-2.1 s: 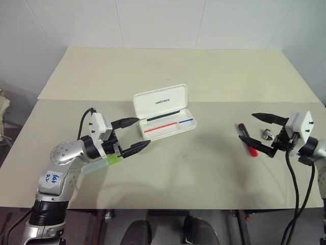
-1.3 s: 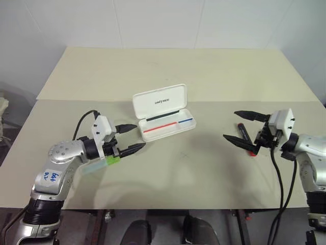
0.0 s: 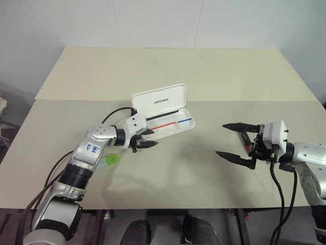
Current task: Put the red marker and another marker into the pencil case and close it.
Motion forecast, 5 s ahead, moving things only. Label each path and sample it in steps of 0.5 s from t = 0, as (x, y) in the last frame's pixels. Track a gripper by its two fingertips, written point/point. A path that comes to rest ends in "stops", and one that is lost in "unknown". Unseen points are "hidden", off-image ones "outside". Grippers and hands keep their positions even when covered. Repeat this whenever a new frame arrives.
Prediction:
white pencil case: (163, 113) (164, 113) (174, 124) (182, 134) (185, 138) (183, 137) (183, 137) (181, 137) stops
red and black marker: (247, 139) (247, 139) (248, 140) (248, 140) (247, 139) (247, 139) (247, 139) (247, 138) (247, 135) (242, 137) (220, 146)
left gripper: (154, 132)/(158, 143) (156, 137)/(159, 144) (161, 148)/(162, 151) (167, 157)/(168, 163) (171, 160)/(171, 172) (172, 154)/(174, 177) (164, 140)/(168, 165) (145, 124)/(151, 150) (138, 121)/(145, 148) (135, 125)/(142, 151) (129, 130)/(137, 154)
right gripper: (222, 126)/(215, 152) (225, 114)/(221, 143) (225, 112)/(220, 141) (224, 113)/(220, 141) (223, 114)/(219, 141) (225, 114)/(218, 139) (241, 122)/(226, 136) (247, 132)/(233, 138) (246, 128)/(238, 131) (236, 131)/(233, 134) (211, 140)/(210, 146)

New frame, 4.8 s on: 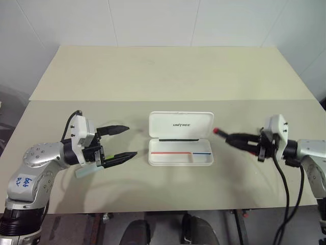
red and black marker: (236, 142) (196, 151) (188, 147) (180, 143) (177, 141) (177, 141) (177, 141) (177, 141) (177, 141) (180, 141) (180, 141)
highlighter with green cap: (95, 167) (93, 167) (92, 168) (91, 169) (91, 169) (91, 169) (91, 169) (94, 166) (118, 151) (143, 146) (155, 151)
small grey eraser: (264, 132) (259, 130) (258, 130) (257, 129) hidden hidden hidden hidden hidden hidden hidden
left gripper: (129, 128)/(138, 153) (129, 132)/(137, 157) (127, 134)/(136, 158) (126, 136)/(136, 159) (105, 145)/(117, 167) (78, 159)/(90, 179) (82, 160)/(92, 179) (90, 163)/(96, 172) (114, 147)/(119, 158) (140, 140)/(143, 155) (154, 143)/(155, 162)
right gripper: (227, 136)/(225, 141) (188, 146)/(187, 154) (186, 139)/(186, 155) (184, 133)/(185, 156) (200, 118)/(198, 143) (211, 109)/(206, 133) (213, 116)/(211, 141) (213, 120)/(213, 147) (213, 125)/(213, 151) (217, 127)/(215, 152) (220, 128)/(216, 153)

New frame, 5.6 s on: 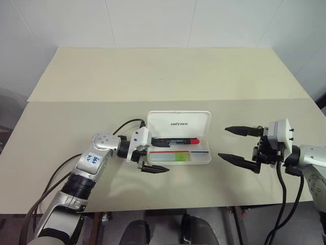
small grey eraser: hidden hidden (258, 130) (253, 125) (237, 127) (212, 143) (202, 148) (195, 154) (199, 159) stops
left gripper: (170, 146)/(170, 170) (159, 133)/(162, 158) (144, 124)/(151, 149) (144, 124)/(152, 149) (144, 125)/(151, 151) (144, 128)/(151, 153) (145, 128)/(152, 154) (146, 129)/(153, 155) (145, 128)/(153, 154) (134, 130)/(140, 147) (128, 124)/(129, 128)
right gripper: (225, 129)/(218, 154) (240, 121)/(227, 130) (254, 123)/(242, 121) (249, 119)/(243, 119) (231, 121)/(228, 124) (205, 139)/(204, 144) (195, 145)/(194, 150) (187, 150)/(187, 156) (188, 139)/(190, 161) (214, 130)/(214, 155) (227, 126)/(226, 152)

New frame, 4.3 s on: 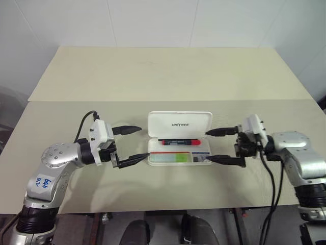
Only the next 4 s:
white pencil case: (180, 138) (180, 138) (180, 138) (181, 144) (182, 151) stops
left gripper: (142, 129)/(150, 154) (124, 132)/(126, 138) (134, 112)/(135, 113) (151, 130)/(152, 132) (168, 149)/(169, 150) (176, 153)/(177, 155) (162, 140)/(163, 142) (139, 127)/(145, 142) (132, 122)/(142, 146)
right gripper: (205, 133)/(205, 157) (228, 126)/(228, 152) (225, 126)/(224, 152) (225, 123)/(223, 149) (226, 120)/(223, 146) (226, 130)/(224, 156) (223, 128)/(220, 153) (227, 125)/(222, 148) (231, 126)/(226, 149)

